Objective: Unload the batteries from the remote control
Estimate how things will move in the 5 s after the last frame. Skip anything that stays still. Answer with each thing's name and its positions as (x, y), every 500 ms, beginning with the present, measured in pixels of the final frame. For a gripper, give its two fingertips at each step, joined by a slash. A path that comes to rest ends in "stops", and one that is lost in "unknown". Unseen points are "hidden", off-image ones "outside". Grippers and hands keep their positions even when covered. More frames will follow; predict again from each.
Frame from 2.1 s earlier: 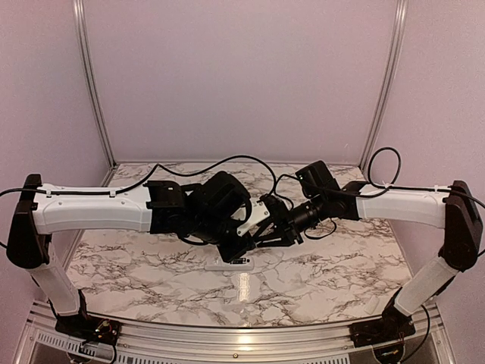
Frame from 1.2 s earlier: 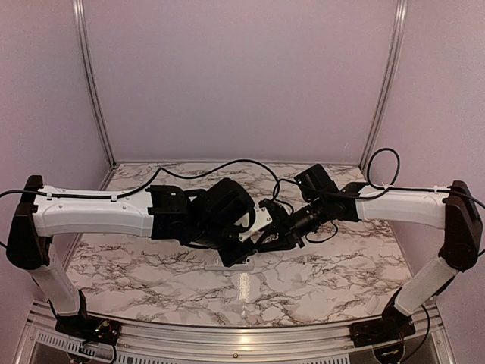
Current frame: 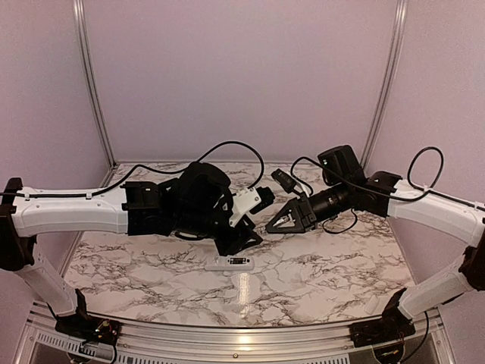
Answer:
robot's left gripper: (254, 228)/(260, 240) (261, 228)/(265, 236) (267, 225)/(270, 232) (268, 229)/(269, 232) (266, 234)/(267, 236) (267, 236)/(268, 238) (267, 238)/(268, 240) (267, 238)/(268, 240) (267, 239)/(268, 241) (243, 217)/(262, 248) (205, 219)/(219, 251)
robot's right gripper: (267, 229)/(268, 230) (271, 225)/(272, 225) (271, 226)/(272, 227) (268, 225)/(273, 230) (266, 228)/(270, 233) (266, 227)/(271, 232) (267, 229)/(269, 231) (268, 231)/(270, 234) (268, 231)/(269, 232) (270, 234)/(272, 235) (276, 225)/(278, 225)

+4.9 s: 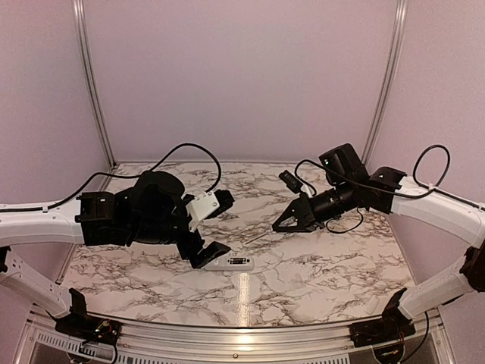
white remote control: (230, 263) (230, 263) (230, 263) (230, 263) (230, 263) (230, 263) (232, 262) (237, 272) stops
clear-handled screwdriver: (274, 230) (278, 219) (281, 224) (281, 225) (278, 228) (277, 228) (277, 229) (279, 238) (277, 249) (276, 254) (272, 255)
black battery: (238, 262) (238, 262) (238, 262) (238, 262) (238, 262) (239, 261) (240, 260) (244, 269) stops
robot's left gripper: (212, 216)/(229, 250) (201, 232)/(210, 264) (206, 243)/(211, 270) (207, 248)/(211, 273) (209, 252)/(211, 273) (212, 253)/(214, 269) (213, 256)/(214, 268) (217, 267)/(219, 279) stops
robot's right gripper: (274, 228)/(276, 228) (279, 218)/(281, 217) (283, 221)/(285, 220) (282, 225)/(284, 224) (280, 228)/(281, 226) (277, 228)/(279, 226) (278, 228)/(280, 226) (280, 237)/(282, 235) (278, 249)/(279, 247) (276, 253)/(277, 251) (272, 252)/(274, 250)

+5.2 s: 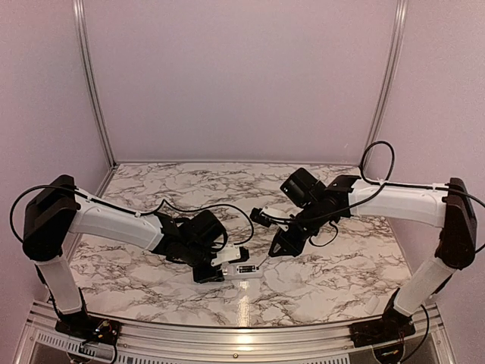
white remote control: (239, 271) (239, 271) (239, 271) (239, 271) (238, 270) (238, 269) (238, 257) (238, 245) (240, 244) stops
clear-handled screwdriver: (271, 255) (267, 256) (268, 254) (267, 254) (265, 253) (268, 247) (270, 239) (268, 235) (270, 224) stops
black battery: (247, 270) (247, 270) (247, 269) (246, 268) (246, 268) (245, 265) (245, 254) (246, 242) (247, 240) stops
robot's left gripper: (220, 266)/(222, 279) (219, 266)/(222, 279) (219, 266)/(222, 279) (219, 265)/(221, 278) (218, 265)/(221, 278) (217, 263)/(221, 276) (214, 251)/(219, 265) (217, 241)/(222, 255) stops
robot's right gripper: (271, 255)/(272, 253) (266, 257)/(268, 254) (268, 254)/(269, 252) (266, 255)/(268, 253) (265, 255)/(267, 253) (269, 245)/(270, 243) (271, 243)/(273, 241) (268, 236)/(270, 234) (271, 219)/(273, 218) stops

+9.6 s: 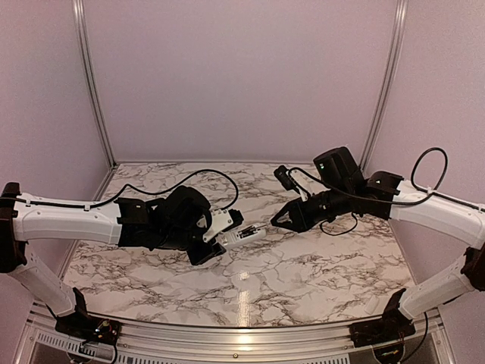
white remote control: (242, 237) (242, 238) (242, 243) (240, 260) (241, 269) (242, 273) (242, 274) (242, 274) (238, 265) (236, 259) (238, 253)
clear-handled screwdriver: (272, 224) (268, 227) (267, 233) (268, 248) (267, 257) (266, 261) (266, 262) (266, 262) (267, 247) (271, 242) (272, 232)
black battery: (247, 232) (247, 233) (247, 237) (245, 253) (247, 261) (247, 265) (244, 264) (237, 259) hidden hidden hidden
robot's left gripper: (217, 237)/(224, 251) (217, 238)/(223, 252) (217, 242)/(224, 256) (216, 257)/(222, 270) (219, 267)/(226, 279) (221, 270)/(227, 282) (221, 273)/(227, 284) (220, 273)/(227, 284) (217, 266)/(225, 278) (215, 260)/(222, 272) (214, 255)/(222, 268)
robot's right gripper: (272, 223)/(275, 222) (269, 226)/(271, 225) (266, 231)/(268, 230) (269, 248)/(271, 247) (268, 258)/(270, 257) (266, 262)/(268, 261) (266, 263)/(268, 262) (266, 261)/(268, 260) (267, 245)/(269, 244) (273, 243)/(275, 242) (269, 229)/(272, 228)

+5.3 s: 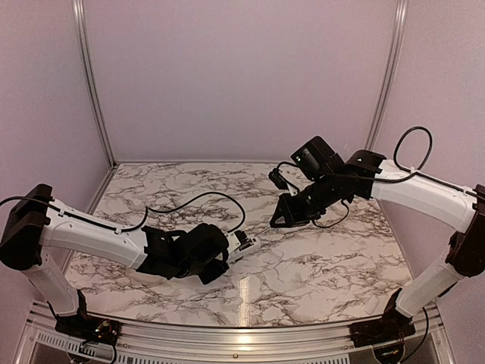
white remote control: (239, 250) (247, 263) (246, 258) (237, 250) (236, 241) (244, 233) (238, 241) (239, 246) stops
clear-handled screwdriver: (272, 226) (275, 235) (271, 249) (272, 238) (274, 222) (276, 211) (275, 223) (272, 229) (270, 230) (269, 232) (268, 235)
robot's left gripper: (217, 252)/(225, 265) (226, 261)/(232, 275) (223, 256)/(228, 271) (218, 245)/(222, 261) (212, 234)/(217, 250) (217, 231)/(222, 248) (216, 235)/(217, 251) stops
robot's right gripper: (272, 225)/(275, 225) (275, 234)/(277, 233) (271, 248)/(273, 247) (272, 238)/(274, 236) (273, 222)/(275, 220) (277, 209)/(278, 206) (276, 223)/(277, 220) (273, 229)/(273, 226) (269, 230)/(270, 226) (268, 233)/(269, 230) (268, 237)/(268, 233)

